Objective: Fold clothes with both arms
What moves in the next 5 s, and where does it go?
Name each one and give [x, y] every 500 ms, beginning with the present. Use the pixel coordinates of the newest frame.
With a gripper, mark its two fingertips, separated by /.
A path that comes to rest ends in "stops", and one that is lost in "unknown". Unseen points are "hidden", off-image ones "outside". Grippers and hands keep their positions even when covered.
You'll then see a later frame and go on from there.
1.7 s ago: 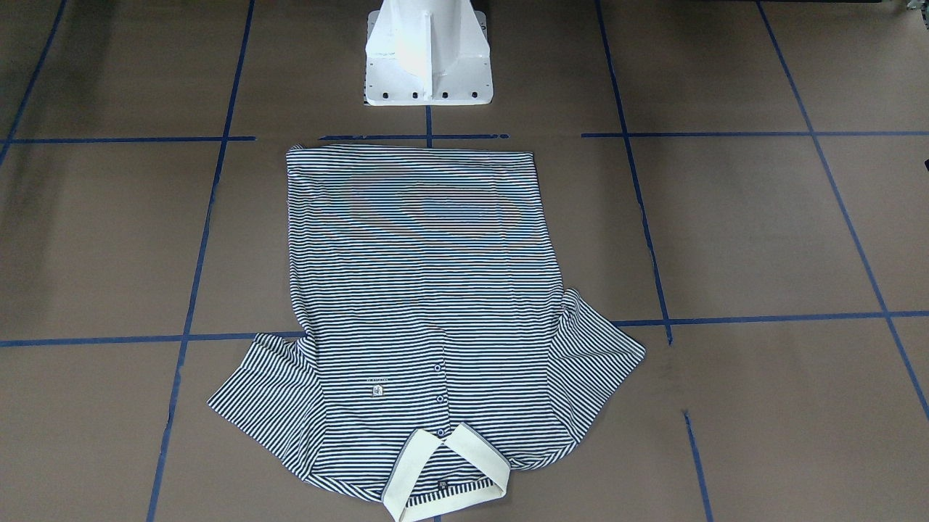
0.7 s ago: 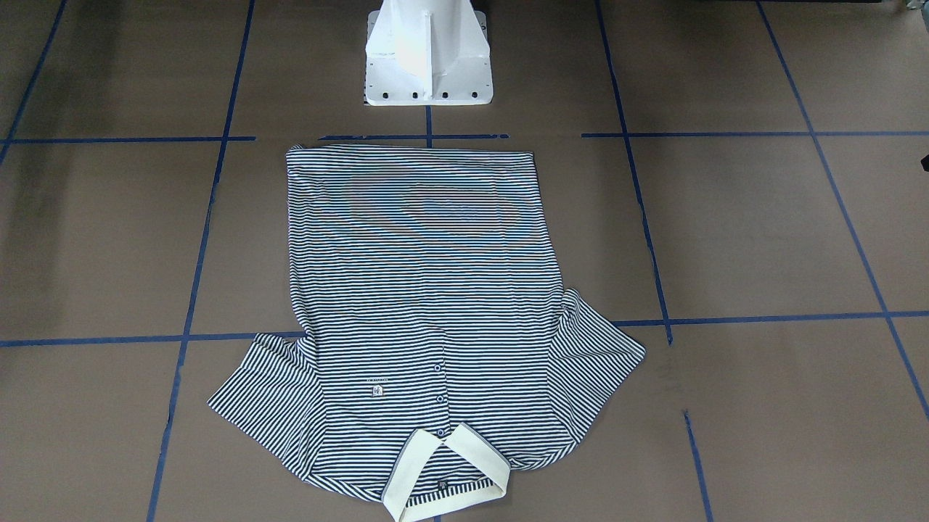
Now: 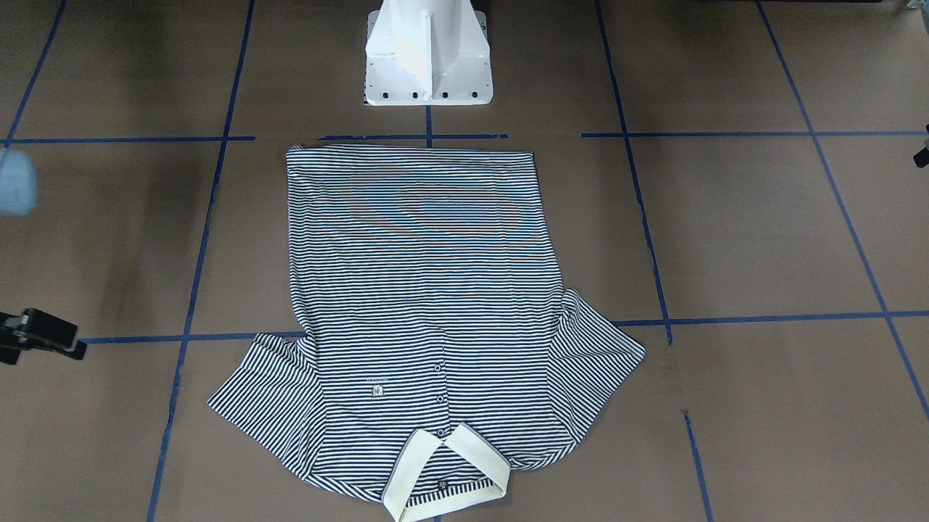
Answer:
robot's left gripper: outside/[919, 166] outside/[919, 166] outside/[915, 164] outside/[915, 163] outside/[915, 162] outside/[914, 161] outside/[915, 160] outside/[906, 185] [796, 282]/[744, 268] [682, 360]/[633, 359] [658, 376]/[617, 376]
robot's right gripper: [85, 356]/[25, 360] [211, 404]/[162, 394] [232, 403]/[194, 394] [232, 400]/[209, 395] [245, 402]/[245, 402] [331, 395]/[331, 395] [369, 405]/[369, 405] [399, 408]/[366, 405] [376, 367]/[321, 366] [320, 323]/[269, 325] [316, 319]/[265, 321]

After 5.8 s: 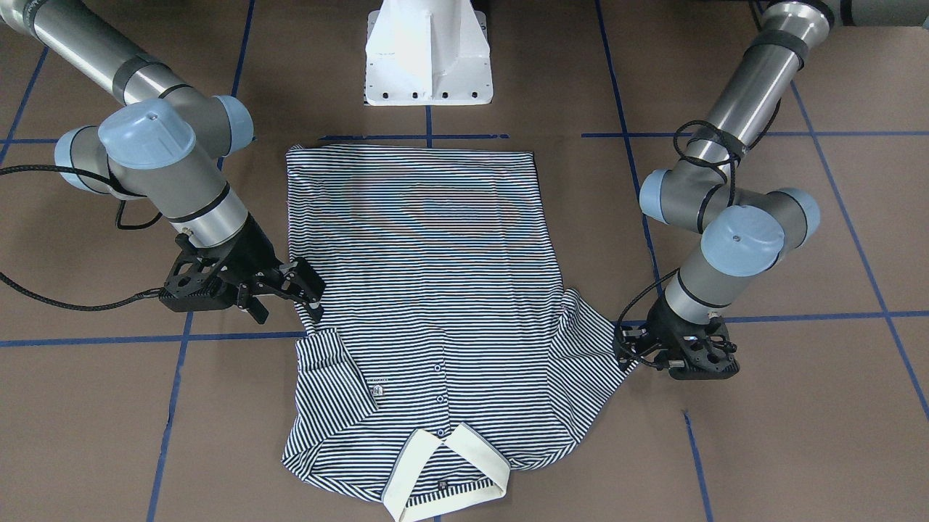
robot's left gripper: [655, 368]/[621, 368] [649, 367]/[630, 367] [635, 357]/[634, 357] [590, 346]/[589, 346] [535, 378]/[534, 378] [519, 394]/[519, 394] [515, 391]/[501, 393] [532, 308]/[492, 304] [539, 279]/[501, 273] stops
robot's right gripper: [320, 318]/[268, 321] [319, 319]/[268, 321] [318, 317]/[267, 319] [318, 317]/[267, 319] [317, 318]/[267, 319] [319, 317]/[269, 319] [321, 314]/[270, 316] [305, 246]/[261, 242] [300, 183]/[264, 171] [318, 165]/[288, 152] [312, 166]/[284, 153]

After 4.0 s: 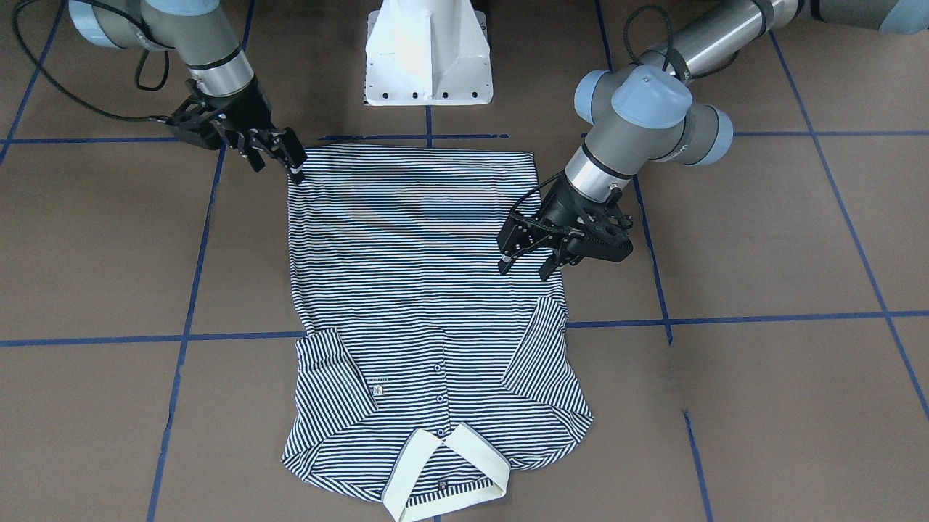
robot's left gripper: [539, 279]/[501, 273] [540, 280]/[503, 274] [541, 281]/[503, 275] [540, 281]/[502, 275] [539, 281]/[501, 275] [536, 278]/[499, 273] [531, 215]/[496, 212] [543, 170]/[512, 171] [537, 157]/[508, 159] stops
robot's right gripper: [301, 182]/[265, 171] [318, 165]/[288, 152] [312, 166]/[283, 153] [308, 166]/[281, 153] [298, 160]/[294, 158] [302, 152]/[301, 151] stops

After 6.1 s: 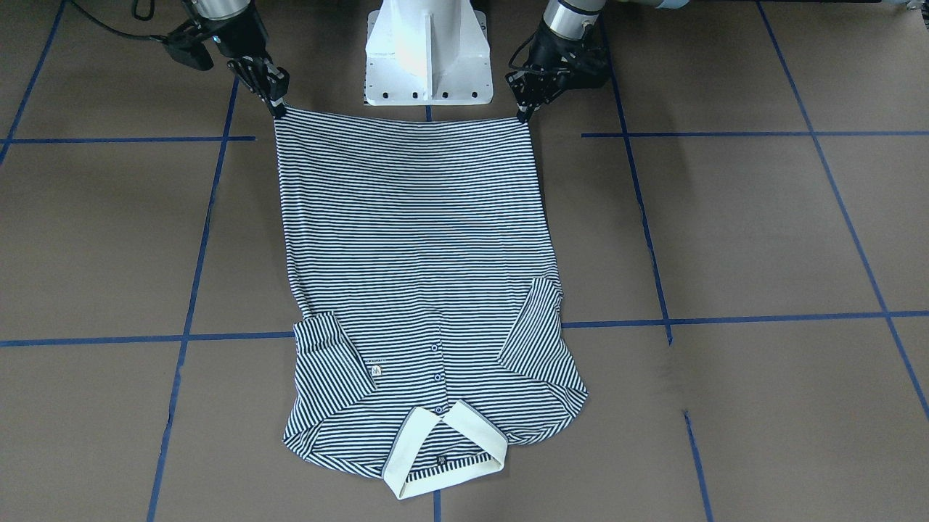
striped polo shirt: [424, 299] [426, 318] [429, 338] [430, 350] [432, 354] [433, 357] [433, 357] [433, 357] [433, 357] [433, 357] [418, 338]
robot's left gripper: [521, 122]/[520, 122] [530, 125]/[529, 125] [550, 222]/[549, 222] [570, 315]/[569, 315] [578, 347]/[577, 347] [582, 351]/[564, 354] [584, 341]/[553, 344] [589, 332]/[558, 335] stops
robot's right gripper: [282, 118]/[282, 117] [256, 123]/[255, 123] [273, 234]/[272, 234] [274, 338]/[273, 337] [280, 380]/[279, 380] [294, 393]/[279, 384] [305, 359]/[274, 344] [310, 295]/[277, 280] [317, 278]/[286, 263] [315, 273]/[288, 260] [304, 268]/[303, 268]

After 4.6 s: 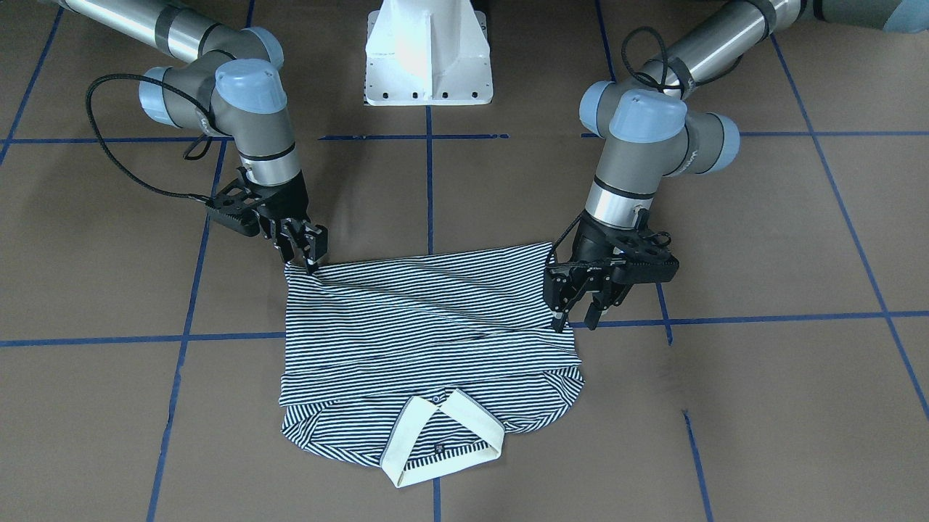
striped polo shirt: [433, 357] [415, 335] [398, 311] [379, 258] [361, 205] [353, 183] [353, 183] [353, 183] [353, 183] [375, 208] [408, 244]
robot's left gripper: [587, 329]/[556, 332] [589, 330]/[558, 332] [588, 329]/[557, 331] [579, 321]/[548, 322] [549, 278]/[519, 278] [513, 210]/[487, 212] [505, 182]/[482, 186] [502, 183]/[480, 186] [498, 191]/[481, 194] [499, 207]/[499, 207] [543, 301]/[542, 301]
robot's right gripper: [315, 273]/[290, 261] [303, 267]/[303, 267] [285, 185]/[284, 185] [310, 51]/[309, 51] [320, 36]/[295, 32] [295, 124]/[261, 113] [274, 182]/[238, 171] [273, 191]/[236, 179] stops

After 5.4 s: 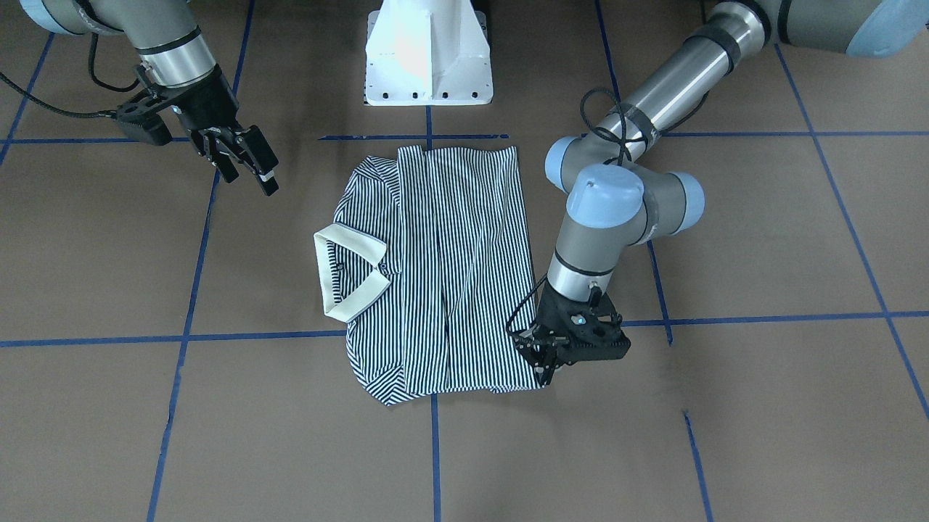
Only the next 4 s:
robot's left gripper: [541, 383]/[540, 383] [554, 408]/[533, 408] [589, 338]/[564, 334] [607, 300]/[583, 295] stops
robot's right gripper: [273, 193]/[237, 182] [298, 196]/[260, 186] [370, 223]/[325, 213] [414, 203]/[365, 203] [427, 173]/[385, 182] [431, 159]/[404, 170] [435, 152]/[411, 165] [439, 150]/[416, 162] [433, 156]/[424, 161]

